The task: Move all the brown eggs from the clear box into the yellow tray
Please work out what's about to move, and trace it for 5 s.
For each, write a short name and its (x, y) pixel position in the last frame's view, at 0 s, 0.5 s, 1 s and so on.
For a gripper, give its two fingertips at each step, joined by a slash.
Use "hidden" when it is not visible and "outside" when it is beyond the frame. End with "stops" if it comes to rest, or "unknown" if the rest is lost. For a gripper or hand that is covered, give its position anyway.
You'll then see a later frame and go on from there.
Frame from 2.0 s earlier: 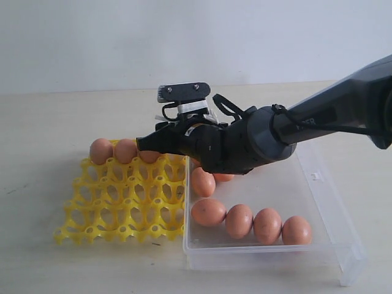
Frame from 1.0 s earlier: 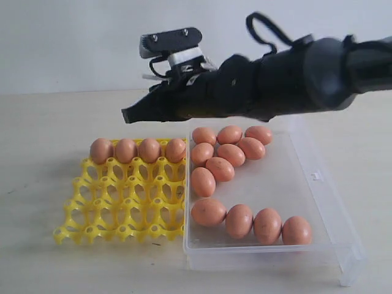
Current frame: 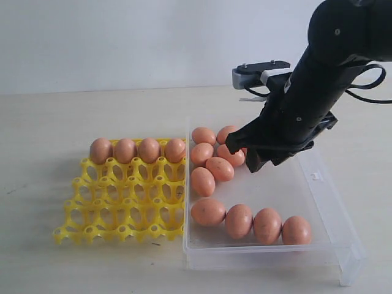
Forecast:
brown egg: (251, 148) (251, 148) (251, 148) (247, 151) (244, 153) (243, 153) (242, 154) (241, 152) (238, 149) (162, 111) hidden
brown egg: (231, 155) (231, 155) (231, 157) (240, 166) (243, 171) (243, 170) (243, 170) (244, 171) stops
brown egg: (220, 169) (220, 169) (223, 172) (226, 180) stops
brown egg: hidden (258, 135) (258, 135) (257, 138) (256, 141) (255, 142) (255, 142) (253, 142) (251, 142) (248, 141) hidden
robot's right gripper: (247, 166)/(271, 160) (224, 136)/(241, 122) (213, 156)/(227, 141) (213, 169)/(227, 154) (221, 163)/(221, 163) (219, 149)/(228, 137) (222, 150)/(238, 130) (224, 167)/(239, 149) (221, 160)/(235, 144) (134, 93)/(159, 81) (89, 109)/(118, 101)

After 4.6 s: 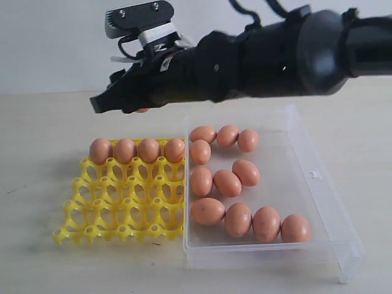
brown egg: (141, 100) hidden hidden hidden hidden hidden hidden hidden (92, 169) stops
robot's right gripper: (109, 93)/(137, 83) (86, 112)/(114, 105) (59, 130)/(87, 117) (66, 148)/(91, 135) (69, 158)/(94, 144) (68, 158)/(95, 143) (64, 154)/(94, 138) (102, 86)/(102, 86) (220, 120)/(243, 112) (232, 162)/(255, 151) (233, 170)/(256, 160)

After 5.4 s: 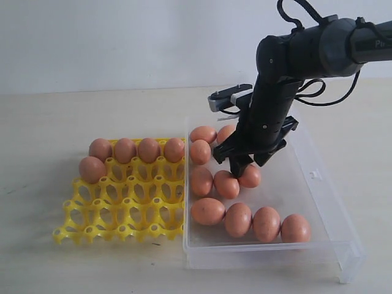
brown egg: (249, 175) (253, 176) (258, 186) (259, 191) (254, 189) (250, 188) (250, 188) (253, 192) (253, 193) (253, 192) (239, 182)
brown egg: (227, 184) (227, 187) (226, 186) (227, 188) (226, 188) (224, 187) (224, 188) (216, 189) stops
brown egg: (201, 182) (201, 182) (201, 182) (201, 182) (201, 182) (201, 182) (201, 182) (200, 174) stops
robot's right gripper: (233, 174)/(257, 163) (230, 181)/(253, 170) (235, 169)/(236, 169) (224, 142)/(241, 134) (237, 173)/(260, 157) (234, 177)/(259, 163) (231, 183)/(256, 172) (227, 182)/(253, 172) (233, 196)/(257, 185) (233, 196)/(258, 186) (230, 181)/(252, 172)

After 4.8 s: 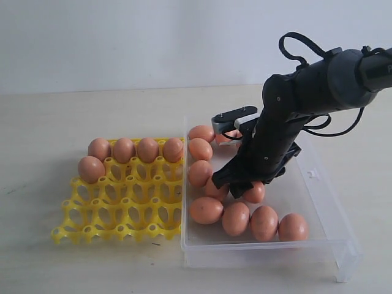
brown egg: (252, 190) (201, 159) (138, 122) (115, 139) hidden hidden hidden hidden hidden (117, 168) (117, 168)
robot's right gripper: (233, 194)/(255, 184) (204, 118)/(229, 109) (114, 99)/(143, 89) (98, 142)/(122, 132) (91, 152)/(116, 141) (91, 153)/(116, 141) (91, 152)/(118, 140) (88, 142)/(115, 129) (150, 98)/(153, 96) (226, 119)/(242, 114) (218, 178)/(248, 176)

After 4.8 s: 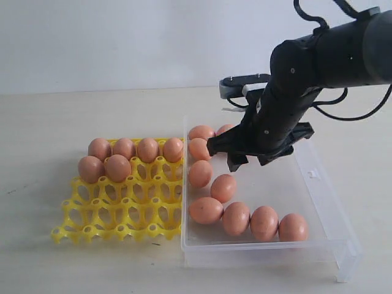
brown egg: (223, 188) (223, 188) (224, 187) (227, 187) (228, 186) (231, 188) (212, 162) (181, 123) hidden hidden hidden
robot's right gripper: (229, 166)/(259, 160) (210, 175)/(239, 175) (209, 182)/(236, 182) (208, 184)/(236, 184) (207, 181)/(234, 181) (211, 184)/(235, 182) (206, 168)/(229, 162) (123, 95)/(150, 91) (120, 124)/(146, 123) (120, 128)/(145, 126) (121, 139)/(145, 136)

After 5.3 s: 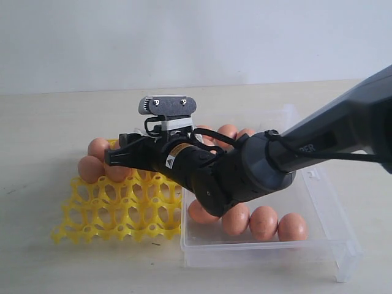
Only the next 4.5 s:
robot's right gripper: (121, 140)/(146, 137) (122, 143)/(146, 140) (119, 143)/(148, 139) (128, 106)/(139, 103) (204, 117)/(226, 112) (240, 121)/(266, 124) (234, 122)/(260, 126) (238, 133)/(263, 138) (236, 133)/(261, 139) (237, 134)/(259, 138)

